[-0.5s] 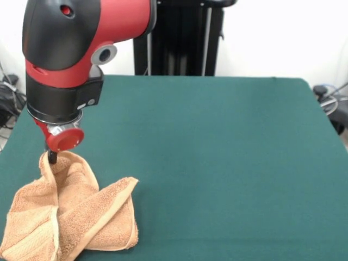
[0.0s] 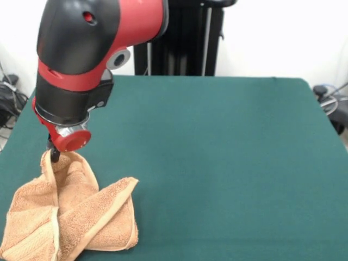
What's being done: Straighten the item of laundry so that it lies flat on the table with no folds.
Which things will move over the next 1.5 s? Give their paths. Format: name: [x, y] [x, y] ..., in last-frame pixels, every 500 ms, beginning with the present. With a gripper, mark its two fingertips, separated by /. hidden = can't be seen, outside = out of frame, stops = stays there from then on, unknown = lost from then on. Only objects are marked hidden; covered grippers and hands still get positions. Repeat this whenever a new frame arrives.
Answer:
black robot gripper: [54, 162]/[49, 154] [52, 163]/[45, 154] [51, 167]/[42, 156] [51, 168]/[41, 157]

